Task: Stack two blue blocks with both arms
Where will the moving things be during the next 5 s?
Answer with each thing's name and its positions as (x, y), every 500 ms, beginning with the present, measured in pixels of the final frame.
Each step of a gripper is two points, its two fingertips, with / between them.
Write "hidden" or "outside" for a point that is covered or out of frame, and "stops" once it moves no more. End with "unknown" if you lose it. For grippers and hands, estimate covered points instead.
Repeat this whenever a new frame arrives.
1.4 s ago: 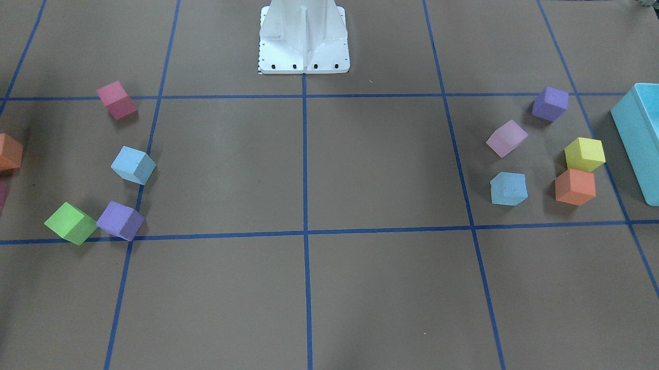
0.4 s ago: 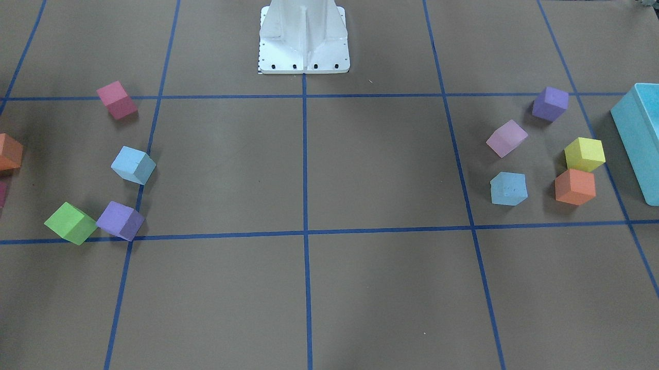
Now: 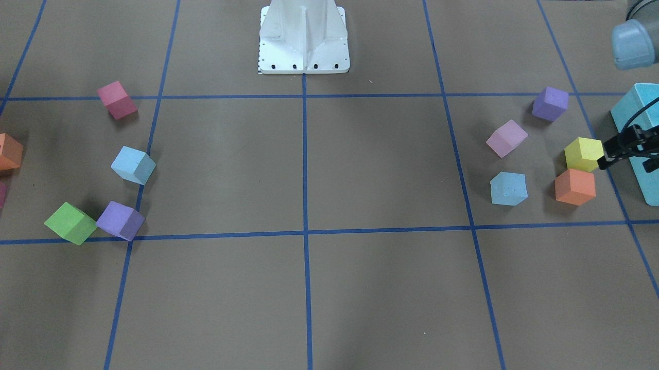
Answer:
robot's left gripper: (645, 168)/(603, 165) (587, 176)/(546, 174) (568, 188)/(530, 188) (559, 194)/(522, 194) (556, 192)/(519, 192) (554, 191)/(518, 192) (542, 189)/(507, 189) (537, 188)/(502, 188) stops
robot's right gripper: outside (80, 147)/(39, 147) (132, 152)/(94, 148) (140, 160)/(103, 155) (147, 164)/(110, 159) (148, 169)/(112, 166) (149, 170)/(113, 167) (147, 171)/(110, 167) (145, 170)/(109, 166) (152, 171)/(117, 167) (156, 175)/(123, 171)

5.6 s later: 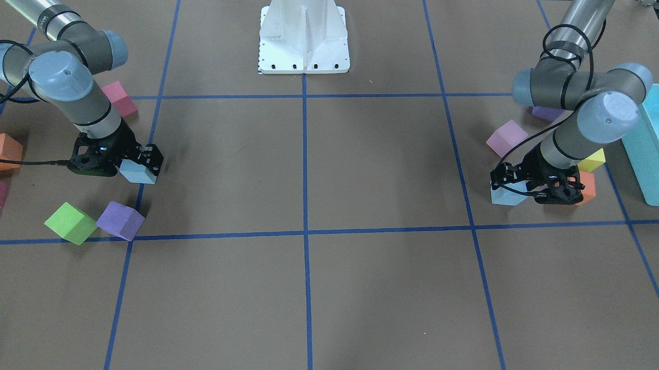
light blue block: (139, 168) (144, 167) (146, 166) (148, 165) (186, 161) (232, 161) (271, 168) (285, 179) (299, 190) (303, 194) (304, 196)
light blue block: (509, 189) (509, 189) (507, 190) (505, 190) (500, 190) (492, 190) (479, 191) (468, 193) (457, 196) (448, 195) (439, 194)
robot's left gripper: (526, 188)/(493, 187) (523, 189)/(492, 187) (521, 190)/(492, 188) (513, 192)/(494, 190) (508, 189)/(490, 188) (501, 190)/(482, 189) (489, 191)/(470, 192) (480, 193)/(460, 195) (467, 194)/(448, 197) (462, 193)/(443, 197) (450, 191)/(431, 196)
robot's right gripper: (158, 174)/(129, 172) (156, 173)/(134, 172) (155, 173)/(135, 172) (158, 171)/(138, 170) (189, 170)/(168, 168) (244, 161)/(221, 161) (285, 174)/(263, 175) (300, 190)/(278, 192) (313, 197)/(291, 198) (315, 198)/(294, 199) (319, 199)/(293, 199)

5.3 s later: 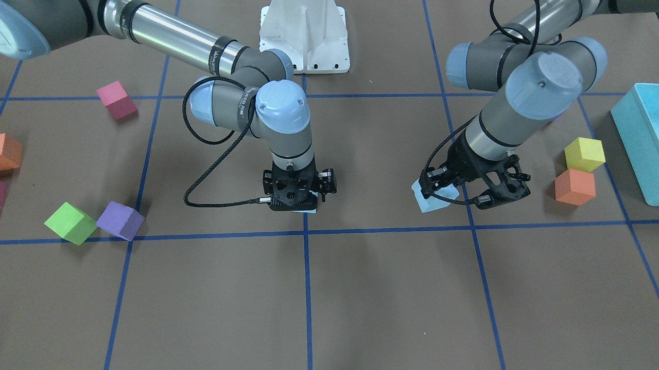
light blue block: (433, 193) (396, 191) (354, 193) (324, 194) (310, 192) stops
robot's left gripper: (444, 190)/(425, 194) (411, 186)/(391, 190) (361, 191)/(338, 192) (332, 190)/(309, 188) (319, 189)/(298, 187) (319, 191)/(298, 189) (321, 189)/(294, 186) (321, 188)/(290, 184) (334, 195)/(292, 189) (383, 208)/(339, 199) (522, 207)/(470, 195)
robot's right gripper: (322, 200)/(285, 201) (299, 206)/(259, 209) (254, 219)/(212, 223) (229, 225)/(186, 230) (221, 226)/(178, 231) (221, 226)/(178, 231) (222, 226)/(179, 231) (222, 226)/(179, 231) (217, 226)/(173, 231) (155, 230)/(109, 234) (39, 225)/outside

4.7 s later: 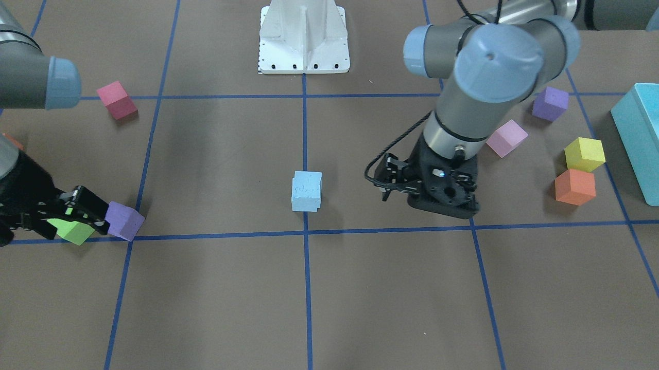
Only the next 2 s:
robot's left gripper: (433, 208)/(386, 197) (598, 205)/(542, 192) outside outside outside
robot's right gripper: (107, 231)/(58, 235) outside outside outside outside

